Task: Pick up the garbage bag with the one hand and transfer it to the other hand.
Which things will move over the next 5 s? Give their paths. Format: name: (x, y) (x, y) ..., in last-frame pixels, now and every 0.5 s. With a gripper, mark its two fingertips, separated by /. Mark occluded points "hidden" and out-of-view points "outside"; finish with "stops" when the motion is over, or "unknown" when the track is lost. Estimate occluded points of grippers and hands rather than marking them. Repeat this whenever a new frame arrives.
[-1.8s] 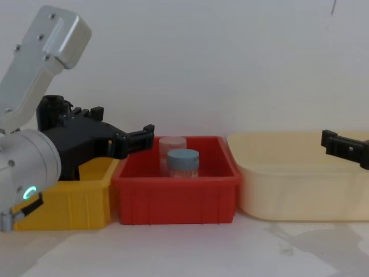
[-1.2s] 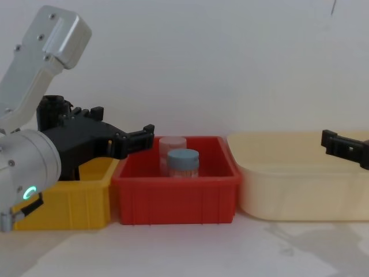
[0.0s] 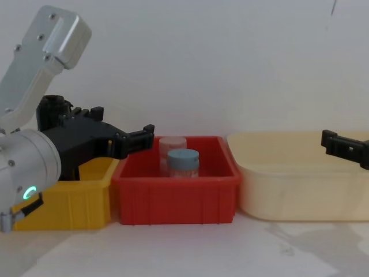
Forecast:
robot's left gripper: (105, 111)/(153, 130) (105, 111)/(153, 131) (107, 100)/(155, 120) (89, 56)/(138, 76) (27, 53)/(78, 71) outside/(20, 89) outside/(18, 100) (3, 105)/(43, 110) (31, 116)/(67, 118) (42, 124)/(77, 125) (48, 127)/(82, 129)
robot's right gripper: (323, 134)/outside (323, 134)/outside (322, 123)/outside (306, 65)/(364, 61) (258, 54)/(317, 50) (211, 71)/(268, 65) (178, 87)/(233, 77) (156, 94)/(209, 81) (153, 101)/(203, 87) (161, 111)/(209, 96) (162, 130)/(208, 115)

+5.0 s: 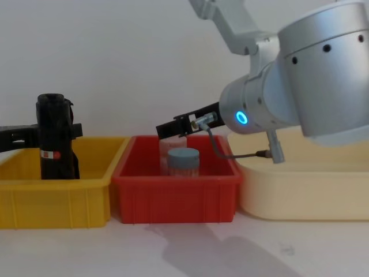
black garbage bag roll: (56, 153) (56, 153) (56, 153) (56, 153) (56, 153) (56, 153) (56, 153) (56, 153) (56, 152) (56, 151) (62, 97)
blue-lidded toothpick jar: (183, 176) (183, 176) (183, 176) (183, 176) (183, 176) (183, 176) (186, 175) (190, 175) (190, 174) (190, 174) (188, 127)
robot's left gripper: (48, 127)/(82, 129) (49, 128)/(84, 130) (50, 128)/(84, 130) (50, 128)/(84, 130) (50, 128)/(84, 130) (50, 128)/(84, 130) (50, 128)/(84, 130) (56, 128)/(79, 130) (59, 129)/(75, 130) (60, 127)/(73, 128) (63, 72)/(77, 73)
robot's right gripper: (162, 130)/(208, 115) (153, 143)/(198, 128) (150, 153)/(194, 137) (155, 154)/(196, 138) (159, 159)/(199, 142) (162, 166)/(201, 150) (168, 166)/(197, 155) (169, 166)/(196, 156) (169, 166)/(196, 156) (169, 165)/(196, 155) (167, 118)/(195, 111)

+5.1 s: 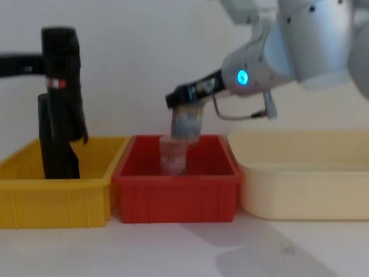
black garbage bag roll: (64, 84) (100, 39) (142, 36) (177, 33) (183, 32) (187, 32) stops
blue-lidded toothpick jar: (188, 117) (220, 57) (280, 60) (329, 73) (335, 122) (339, 162) (337, 163) (335, 165) stops
robot's left gripper: (66, 58)/(80, 60) (103, 10)/(115, 12) (160, 7)/(169, 8) (187, 5)/(196, 7) (194, 4)/(203, 6) stops
robot's right gripper: (168, 103)/(196, 97) (202, 40)/(232, 35) (263, 27)/(295, 23) (317, 48)/(351, 44) (329, 71)/(363, 67) (323, 79)/outside (318, 76)/(367, 71) (294, 57)/(341, 55) (248, 38)/(293, 39) (201, 36)/(246, 34) (187, 48)/(232, 43)

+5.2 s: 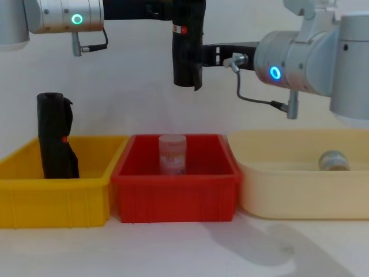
black garbage bag roll: (189, 32) (189, 32) (189, 32) (187, 32) (185, 32) (183, 32) (182, 32) (182, 32) (233, 27) (283, 21) (300, 29)
robot's left gripper: (197, 3)/(205, 5) (197, 3)/(206, 5) (197, 3)/(206, 5) (197, 3)/(205, 5) (197, 3)/(205, 5) (197, 3)/(205, 5) (197, 3)/(207, 5) (192, 2)/(212, 6) stops
robot's right gripper: (181, 50)/(226, 46) (170, 49)/(215, 45) (160, 48)/(204, 44) (155, 48)/(198, 45) (155, 46)/(191, 44) (160, 45)/(184, 43) (159, 45)/(183, 44) (159, 45)/(183, 43) (190, 35)/(214, 35) (259, 29)/(284, 29) (289, 36)/(314, 34)

